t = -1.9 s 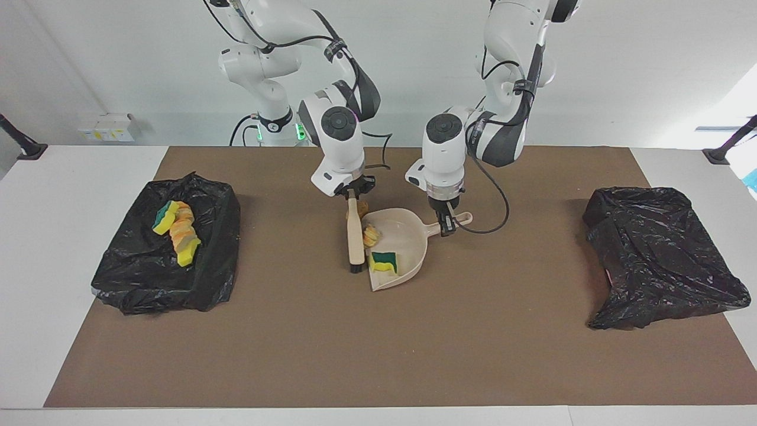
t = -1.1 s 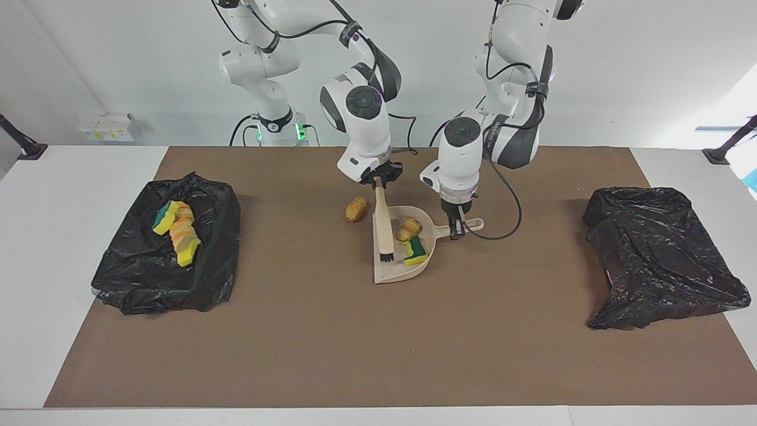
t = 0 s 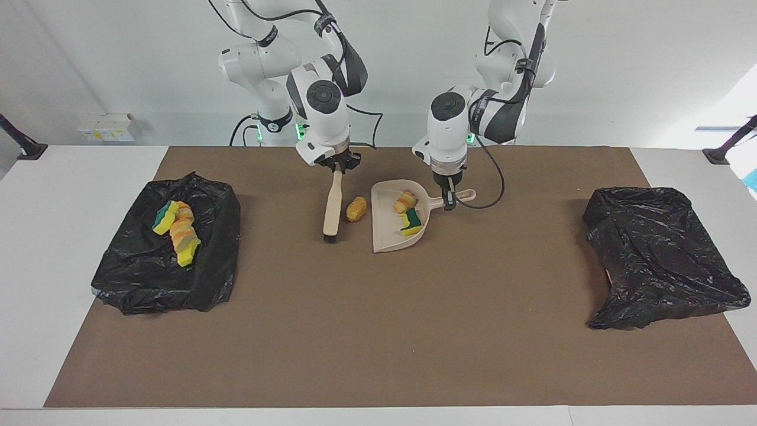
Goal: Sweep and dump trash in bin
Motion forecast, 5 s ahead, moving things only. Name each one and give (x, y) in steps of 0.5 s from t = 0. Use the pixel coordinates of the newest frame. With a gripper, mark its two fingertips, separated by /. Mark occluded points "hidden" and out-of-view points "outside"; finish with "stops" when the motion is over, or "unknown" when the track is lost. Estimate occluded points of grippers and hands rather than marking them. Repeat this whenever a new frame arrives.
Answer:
beige hand brush: (334, 202) (360, 207) (378, 210) (376, 211) (380, 208) (397, 191) (405, 171) (407, 165) stops
beige dustpan: (403, 214) (400, 213) (401, 222) (415, 232) (449, 237) (501, 234) (574, 211) (634, 200) (680, 205) (713, 213) (722, 210)
yellow and green sponge: (410, 222) (408, 220) (411, 228) (425, 238) (463, 243) (518, 240) (591, 221) (652, 209) (698, 213) (724, 222) (706, 229)
small striped croissant: (405, 201) (401, 201) (403, 209) (413, 218) (446, 220) (499, 214) (569, 194) (626, 183) (668, 189) (678, 205) (654, 215)
brown oval bread roll: (356, 209) (382, 209) (394, 222) (407, 232) (444, 236) (499, 233) (572, 213) (632, 203) (666, 213) (664, 235) (653, 250)
robot's left gripper: (446, 202)/(448, 210) (441, 199)/(444, 207) (443, 207)/(446, 215) (455, 219)/(459, 227) (495, 221)/(499, 231) (551, 216)/(557, 226) (630, 199)/(636, 209) (692, 184)/(699, 194) (752, 179)/outside outside outside
robot's right gripper: (335, 171)/(343, 172) (358, 178)/(366, 178) (376, 181)/(385, 181) (375, 182)/(384, 181) (376, 181)/(385, 180) (393, 163)/(401, 163) (401, 144)/(409, 144) (401, 141)/(409, 141) (398, 142)/(412, 142) (395, 154)/(421, 153) (360, 176)/(393, 174)

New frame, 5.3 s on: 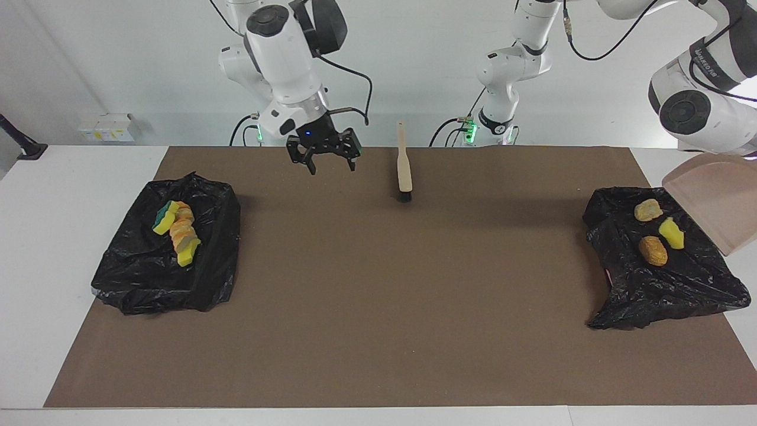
beige dustpan: (718, 201) (676, 207) (609, 229) (570, 243) (517, 248) (463, 260) (413, 271) (407, 275) stops
robot's left gripper: outside (724, 153)/(736, 162) (649, 176)/(661, 183) (585, 188)/(598, 192) (510, 193)/(523, 194) (446, 201)/(458, 201) (401, 227)/(412, 227) (397, 233)/(421, 231) (446, 238)/(478, 231) (505, 243)/(539, 236) (547, 226)/(585, 225)
robot's right gripper: (315, 173)/(351, 169) (250, 166)/(290, 166) (216, 160)/(257, 165) (193, 158)/(234, 165) (187, 158)/(229, 165) (189, 158)/(230, 164) (194, 155)/(235, 159) (194, 153)/(236, 157) stops

